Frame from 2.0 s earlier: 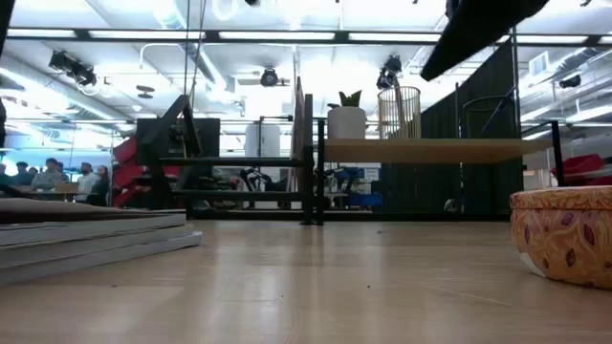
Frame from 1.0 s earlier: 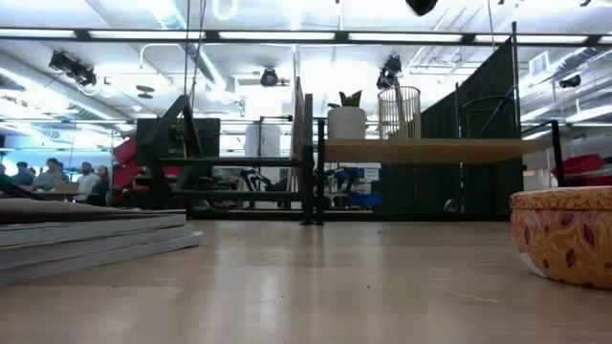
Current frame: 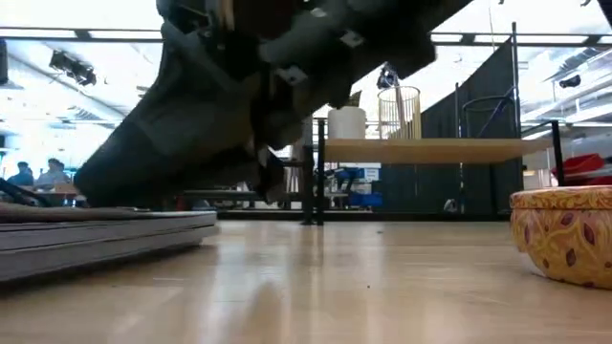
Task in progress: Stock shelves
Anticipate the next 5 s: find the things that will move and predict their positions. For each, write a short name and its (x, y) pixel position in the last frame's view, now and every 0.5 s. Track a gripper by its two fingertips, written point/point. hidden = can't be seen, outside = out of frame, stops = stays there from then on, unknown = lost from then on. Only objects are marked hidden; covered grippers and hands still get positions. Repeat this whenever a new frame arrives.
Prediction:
dark Yellowstone magazine: (86, 221) (88, 222) (89, 224) (91, 226) (128, 111) (184, 39) (237, 31) (247, 57) (267, 118) (275, 144) (281, 151)
teal cover magazine: (88, 242) (95, 256) (103, 270) (110, 285) (106, 271) (103, 263) stops
dark Yellowstone magazine: (86, 258) hidden hidden hidden hidden (107, 275) stops
left gripper: outside outside outside outside outside outside outside (247, 45)/(251, 45) (264, 87)/(269, 87) (272, 112)/(277, 112) (274, 119)/(279, 119)
right gripper: (76, 183)/(94, 203) (108, 205)/(128, 220) (140, 227)/(162, 237) (172, 248)/(196, 254) (247, 191)/(262, 196) (318, 139)/(327, 142) (358, 112)/(366, 115) outside outside outside outside

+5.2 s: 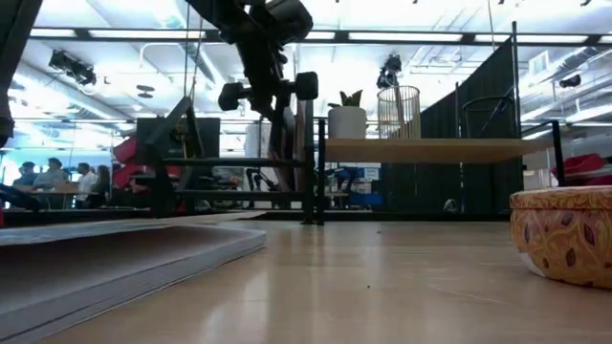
teal cover magazine: (103, 263) (103, 263) (103, 263) (103, 263) (103, 263) (103, 263) (103, 263) (103, 263) (103, 263) (103, 263) (128, 272)
left gripper: (274, 121)/(280, 121) (274, 121)/(280, 121) (281, 126)/(287, 125) (286, 128)/(297, 125) (284, 117)/(298, 114) outside outside outside outside (89, 185)/(36, 220) (140, 170)/(86, 215)
right gripper: outside outside outside outside outside outside outside outside outside (280, 185)/(292, 189) (241, 231)/(261, 232)

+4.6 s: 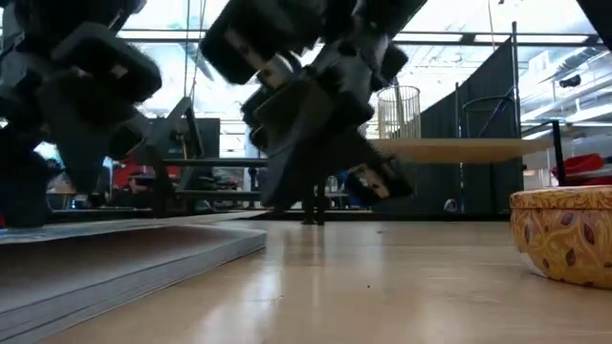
teal cover magazine: (103, 263) (134, 274) (139, 273) (139, 273) (239, 268) (234, 258) (226, 207) (219, 157) (215, 112) (231, 91) (245, 84)
left gripper: (86, 194)/(29, 227) (153, 164)/(100, 212) (103, 178)/(69, 215) (105, 196)/(71, 227) (96, 206)/(53, 234) (143, 186)/(86, 205) (157, 131)/(117, 143) (171, 75)/(148, 81) (187, 31)/(178, 31) (214, 32)/(208, 32) (237, 43)/(235, 43)
right gripper: (265, 204)/(277, 210) (235, 238)/(256, 238) (255, 147)/(267, 155) (346, 241)/(359, 245) (330, 241)/(344, 243) (333, 241)/(348, 243) (350, 186)/(362, 187) (367, 131)/(376, 131) (384, 81)/(391, 80) (402, 51)/(408, 52) (415, 29)/(420, 31)

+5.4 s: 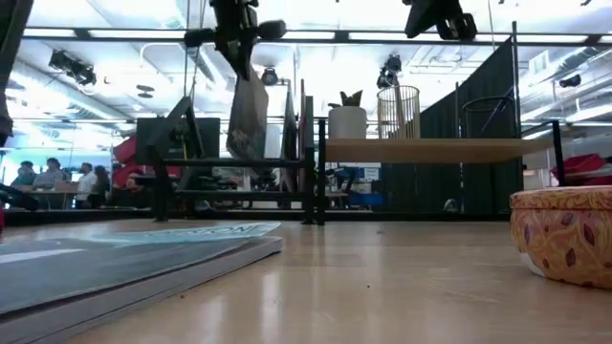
teal cover magazine: (249, 119) (262, 140) (270, 142) (277, 143) stops
left gripper: (245, 80)/(249, 80) (257, 96)/(261, 96) (266, 95)/(274, 93) (275, 94)/(287, 91) (282, 92)/(296, 86) (285, 75)/(300, 68) (288, 39)/(306, 34) outside outside outside (0, 201)/(0, 210)
right gripper: (406, 35)/(411, 37) (400, 36)/(404, 38) (399, 36)/(404, 38) (398, 36)/(403, 37) (398, 35)/(403, 37) (398, 35)/(403, 37) (398, 35)/(403, 37) (391, 34)/(396, 36) (350, 78)/(358, 82) (300, 133)/(311, 140) (226, 207)/(245, 211)

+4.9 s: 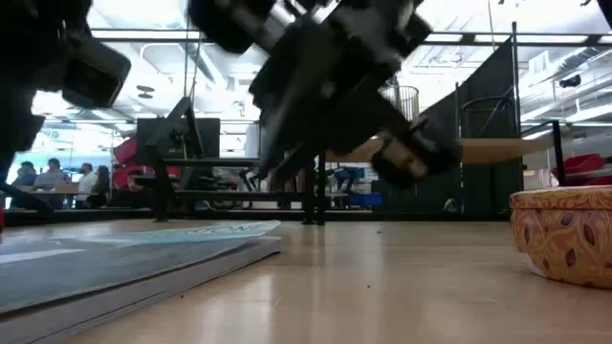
dark Yellowstone magazine: (107, 275) (94, 273) (110, 275) (131, 270) (147, 268) (156, 273) (169, 278) (188, 281) (159, 281) (168, 281) (185, 282)
left gripper: (0, 186)/(0, 196) (2, 233)/(0, 229) (75, 216)/(47, 236) (123, 184)/(87, 216) (142, 175)/(99, 207) (134, 202)/(79, 222) (126, 226)/(60, 234) (125, 227)/(66, 233) (145, 187)/(119, 229) (130, 149)/(101, 196) (112, 184)/(67, 235)
right gripper: (261, 177)/(274, 186) (203, 244)/(220, 254) (209, 251)/(230, 252) (223, 250)/(244, 247) (229, 250)/(249, 246) (224, 248)/(244, 245) (253, 244)/(272, 242) (372, 239)/(386, 240) (335, 259)/(355, 257) (330, 259)/(350, 257) (330, 258)/(349, 256)

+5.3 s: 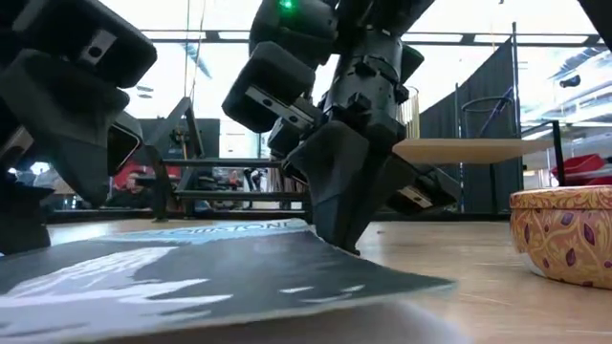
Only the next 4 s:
dark Yellowstone magazine: (196, 282) (215, 282) (143, 229) (157, 249) (165, 247) (192, 154) (250, 18) (247, 26) (248, 97)
left gripper: (100, 205)/(46, 258) (105, 203)/(75, 250) (204, 136)/(167, 158) (123, 165)/(95, 186) (78, 184)/(62, 198) (153, 118)/(139, 132) outside (233, 26)/(238, 25) (238, 75)/(243, 74)
right gripper: (330, 257)/(348, 255) (345, 258)/(362, 256) (350, 259)/(369, 256) (343, 259)/(362, 256) (342, 237)/(361, 235) (384, 130)/(394, 132) (397, 45)/(404, 47) (400, 39)/(407, 41) (397, 42)/(403, 44)

